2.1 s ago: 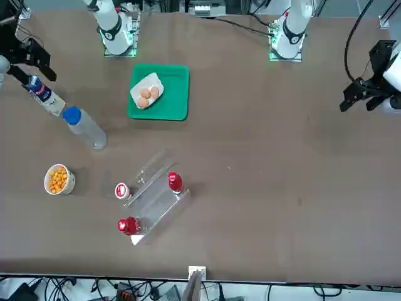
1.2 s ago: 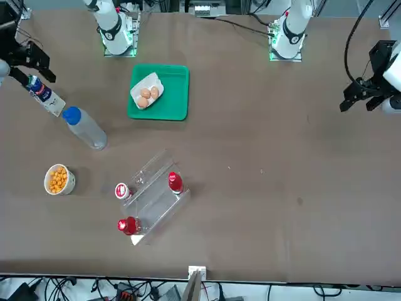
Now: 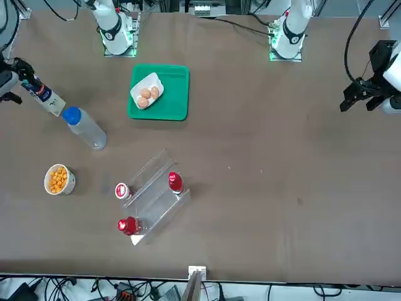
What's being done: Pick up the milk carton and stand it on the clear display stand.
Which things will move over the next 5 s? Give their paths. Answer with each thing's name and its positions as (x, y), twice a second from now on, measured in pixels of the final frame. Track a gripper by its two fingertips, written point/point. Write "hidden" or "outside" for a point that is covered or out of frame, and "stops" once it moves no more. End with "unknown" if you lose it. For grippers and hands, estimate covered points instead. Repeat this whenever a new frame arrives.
blue and white milk carton: (45, 96) (45, 96) (45, 96) (45, 96) (45, 96) (45, 96) (45, 96) (41, 97) (35, 105) (32, 135) (42, 160)
left gripper: (37, 85)/(21, 103) (34, 79)/(21, 98) (32, 74)/(21, 93) (34, 73)/(24, 93) (37, 74)/(28, 94) (38, 76)/(30, 95) (40, 79)/(32, 96) (35, 80)/(28, 96) (27, 87)/(19, 103) (25, 117)/(16, 134) (36, 142)/(25, 160)

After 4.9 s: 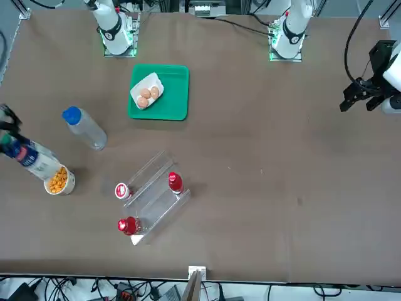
blue and white milk carton: (31, 157) (75, 166) (118, 175) (134, 180) (139, 184) (140, 186) stops
left gripper: (24, 139)/(14, 157) (71, 150)/(60, 166) (118, 161)/(105, 175) (135, 168)/(123, 181) (142, 172)/(130, 185) (144, 175)/(132, 188) (147, 174)/(130, 191) (136, 167)/(115, 184) (121, 160)/(96, 174) (82, 131)/(53, 141) (64, 109)/(34, 116)

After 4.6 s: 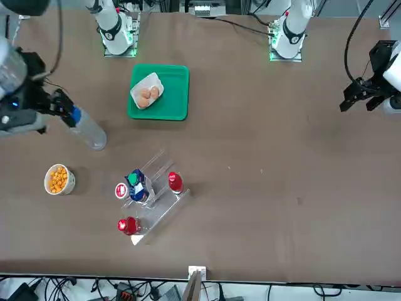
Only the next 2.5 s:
left gripper: (73, 124)/(43, 132) (60, 104)/(31, 111) (52, 89)/(24, 95) (55, 88)/(28, 94) (58, 90)/(31, 97) (58, 91)/(31, 97)

